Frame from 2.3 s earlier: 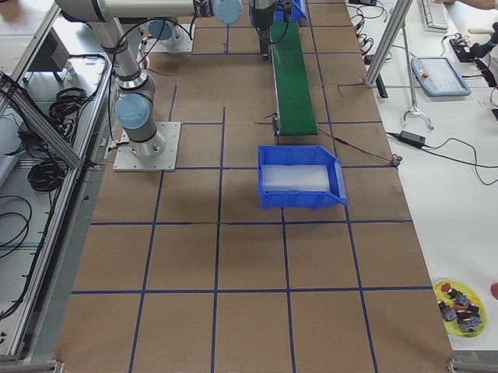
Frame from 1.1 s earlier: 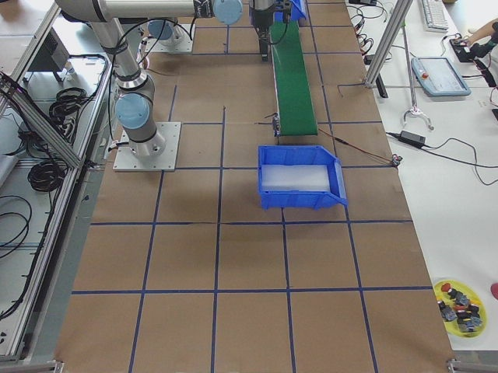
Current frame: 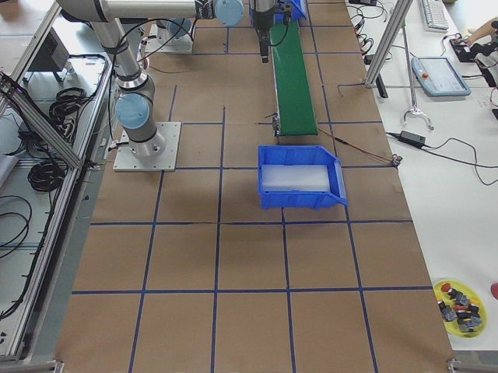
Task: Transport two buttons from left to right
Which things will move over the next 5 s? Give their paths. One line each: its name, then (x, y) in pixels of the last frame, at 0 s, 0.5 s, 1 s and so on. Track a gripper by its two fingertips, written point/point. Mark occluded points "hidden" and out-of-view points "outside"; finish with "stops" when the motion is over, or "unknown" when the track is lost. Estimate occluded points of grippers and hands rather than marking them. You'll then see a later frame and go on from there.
robot's left gripper: outside outside outside outside/(258, 1) (259, 1)/(259, 8) (261, 5)/(261, 13) (261, 8)/(261, 15) (261, 12)/(261, 15) outside/(265, 0) outside outside

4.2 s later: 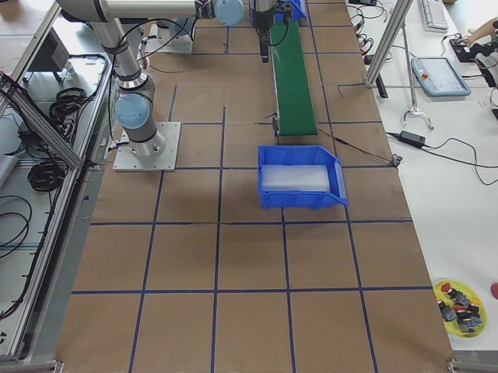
yellow push button: hidden hidden hidden hidden hidden (288, 26) (288, 29) (288, 32) (289, 34) (289, 37) (289, 40)
robot's left gripper: outside outside outside (287, 8)/(287, 11) (286, 24)/(286, 28) (284, 28)/(285, 32) (287, 18)/(288, 27) outside/(291, 2) outside outside outside

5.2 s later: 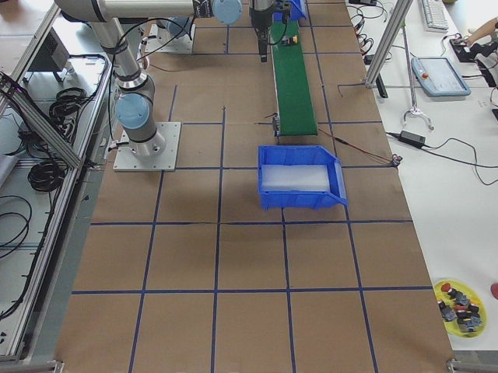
yellow push button: (289, 40) (289, 43) (289, 45) (290, 48) (291, 50) (291, 52) (292, 55) (292, 58) (292, 61) (293, 64) (293, 67)
robot's left gripper: outside outside outside/(285, 4) (280, 6)/(280, 14) (279, 9)/(279, 15) (281, 6)/(281, 9) outside outside outside outside (285, 5)/(286, 9)

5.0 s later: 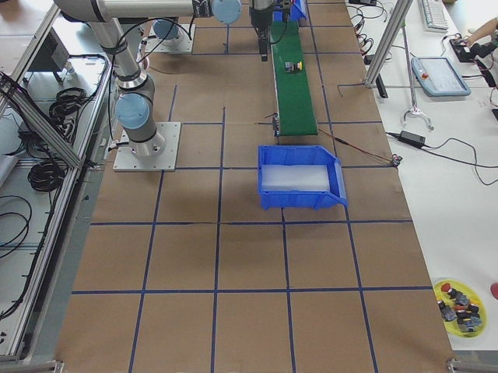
yellow push button: (293, 67) (294, 70) (294, 73) (295, 76) (295, 79) (296, 82) (296, 86) (297, 90) (298, 93) (298, 97) (299, 100)
red push button: hidden hidden (286, 24) (286, 26) (286, 28) (286, 31) (286, 34) hidden hidden hidden hidden
robot's left gripper: (285, 6)/(286, 9) (284, 20)/(286, 24) (284, 25)/(285, 28) (287, 14)/(291, 22) outside/(292, 4) outside outside outside stops
robot's right gripper: (265, 47)/(264, 61) (265, 47)/(264, 61) (264, 47)/(264, 61) (264, 47)/(263, 61) (264, 47)/(263, 61) (264, 48)/(263, 62) (264, 48)/(263, 62) (264, 48)/(264, 62) (274, 56)/(274, 70) (293, 73)/(294, 87) (298, 90)/(299, 104)

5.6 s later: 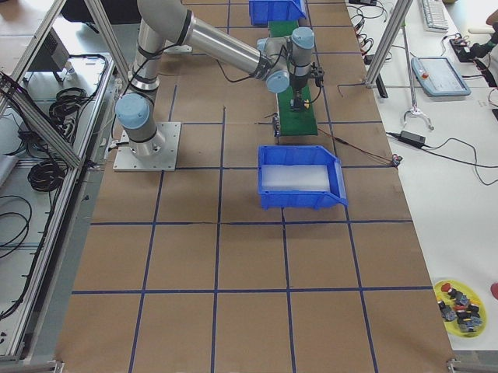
yellow push button: (300, 104) (301, 110) (303, 115) (303, 124) (296, 155) (290, 174) (286, 176) (282, 178) stops
red push button: hidden hidden hidden hidden hidden (290, 62) (291, 65) (291, 67) (292, 70) (292, 74) (293, 77)
robot's right gripper: (296, 98)/(296, 112) (297, 105)/(297, 113) (301, 101)/(301, 107) (299, 122)/(300, 130) (294, 161)/(296, 170) (285, 174)/(286, 182) (279, 176)/(280, 185) (280, 173)/(281, 186) (291, 163)/(293, 183) (301, 137)/(301, 157) (298, 92)/(295, 110)

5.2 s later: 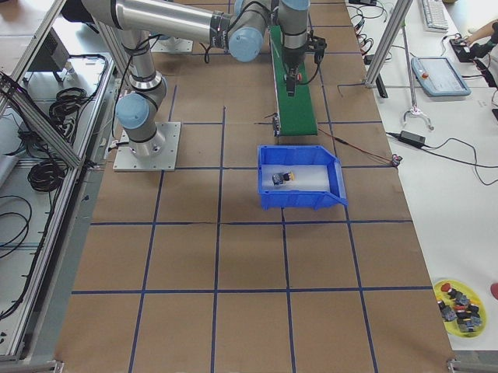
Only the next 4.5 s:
red push button: (293, 78) (294, 81) (295, 85) (295, 88) (295, 92) (296, 95) (297, 99) (297, 101) (302, 103) (310, 103)
robot's right gripper: (295, 78)/(292, 96) (285, 71)/(284, 86) (286, 77)/(285, 92) (288, 81)/(286, 97) (289, 81)/(288, 97) (292, 85)/(292, 100) (294, 93)/(294, 108) (294, 99)/(294, 112) (296, 104)/(297, 110) (313, 111)/(314, 118)

